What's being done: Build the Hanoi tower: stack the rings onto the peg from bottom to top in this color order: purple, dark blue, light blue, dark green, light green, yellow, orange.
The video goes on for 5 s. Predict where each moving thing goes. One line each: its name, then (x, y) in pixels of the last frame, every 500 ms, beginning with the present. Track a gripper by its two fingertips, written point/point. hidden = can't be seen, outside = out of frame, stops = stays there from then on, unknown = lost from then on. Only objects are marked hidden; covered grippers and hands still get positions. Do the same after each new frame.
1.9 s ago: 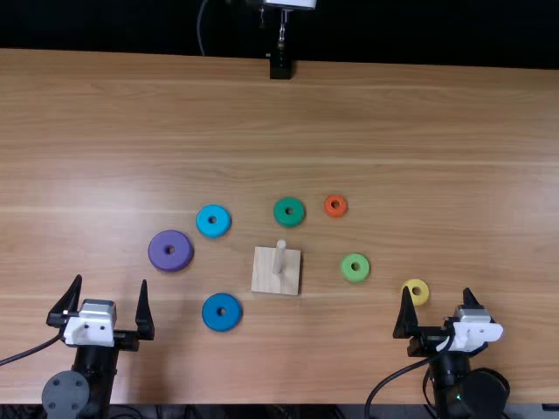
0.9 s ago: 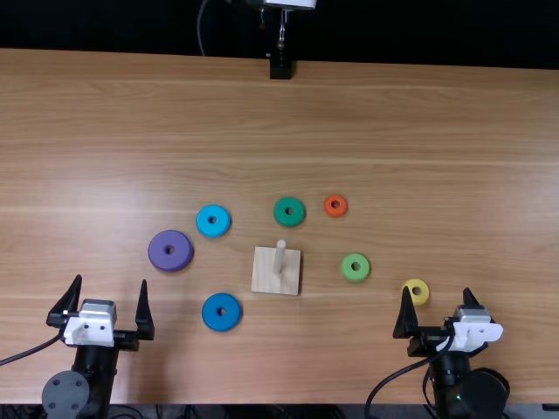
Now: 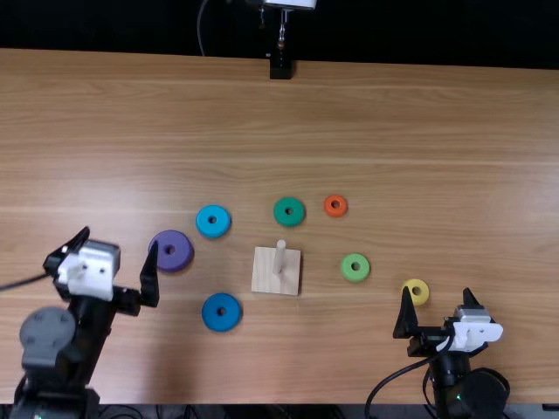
purple ring: (170, 251) (170, 251) (170, 251) (170, 251) hidden hidden hidden hidden (185, 250) hidden (262, 233)
robot's left gripper: (92, 230)/(157, 244) (122, 231)/(176, 243) (150, 239)/(199, 253) (144, 231)/(194, 246) (145, 243)/(193, 258) (145, 246)/(193, 260) (149, 247)/(189, 259) (148, 247)/(189, 259) (165, 243)/(207, 261) (197, 216)/(242, 237) (230, 222)/(276, 245)

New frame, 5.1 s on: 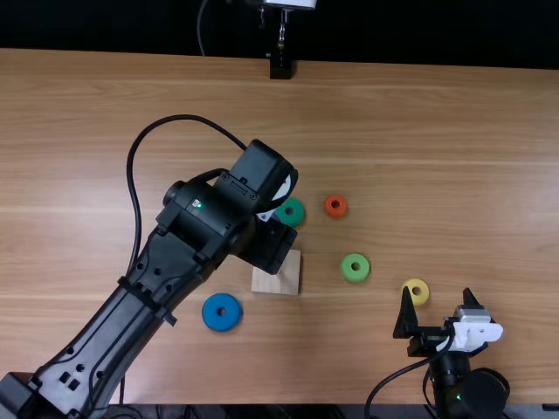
purple ring: (262, 233) (276, 236) hidden hidden hidden hidden (277, 268) stops
robot's left gripper: (233, 223)/(279, 247) (249, 227)/(294, 252) (256, 226)/(301, 250) (262, 230)/(306, 255) (260, 231)/(305, 256) (257, 235)/(302, 260) (244, 234)/(293, 260) (245, 167)/(302, 189) (180, 187)/(238, 199) (171, 255)/(224, 270) (191, 282)/(238, 307)

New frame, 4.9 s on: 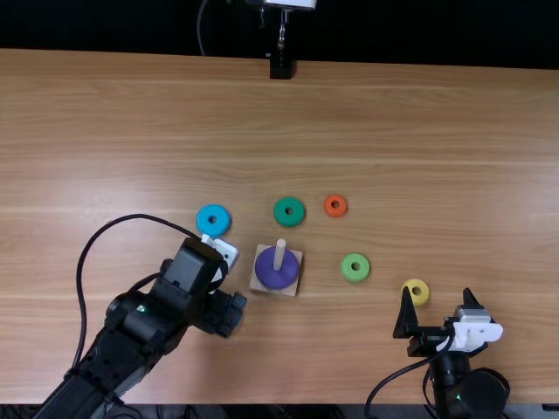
robot's left gripper: (188, 278)/(236, 302) (188, 286)/(234, 311) (193, 291)/(237, 317) (195, 295)/(239, 322) (197, 298)/(240, 326) (198, 301)/(240, 328) (202, 305)/(234, 326) (201, 273)/(238, 291) (211, 238)/(254, 255) (227, 225)/(270, 242) (247, 224)/(289, 242)

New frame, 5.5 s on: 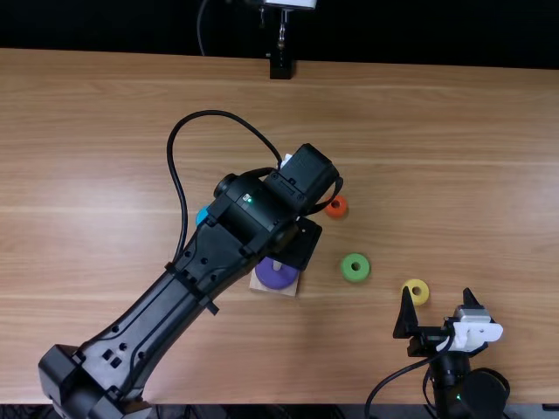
robot's left gripper: (257, 228)/(299, 245) (259, 230)/(301, 246) (258, 231)/(300, 248) (256, 234)/(298, 251) (257, 234)/(298, 251) (262, 241)/(302, 258) (257, 240)/(304, 260) (260, 216)/(313, 235) (218, 159)/(274, 165) (191, 183)/(238, 203) (194, 194)/(239, 216)

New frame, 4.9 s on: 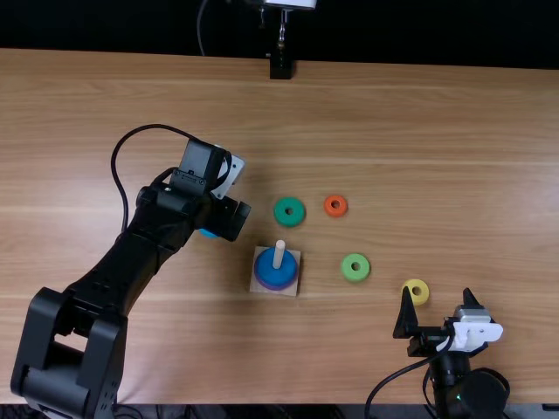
robot's left gripper: (193, 194)/(238, 216) (194, 196)/(239, 218) (193, 206)/(237, 227) (191, 215)/(234, 236) (191, 216)/(233, 238) (191, 215)/(233, 237) (198, 219)/(227, 234) (193, 227)/(224, 242) (213, 216)/(248, 232) (223, 224)/(260, 240) (243, 227)/(281, 245)

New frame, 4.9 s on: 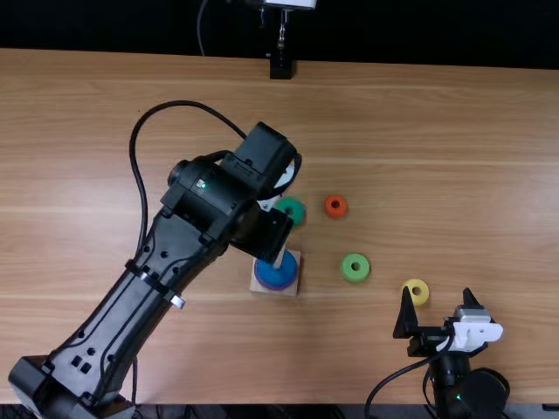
robot's left gripper: (236, 222)/(274, 240) (248, 231)/(286, 249) (254, 235)/(291, 253) (255, 236)/(292, 254) (261, 240)/(297, 259) (261, 240)/(297, 259) (263, 241)/(298, 260) (256, 236)/(301, 259) (253, 145)/(309, 164) (99, 157)/(164, 158) (89, 268)/(145, 266)

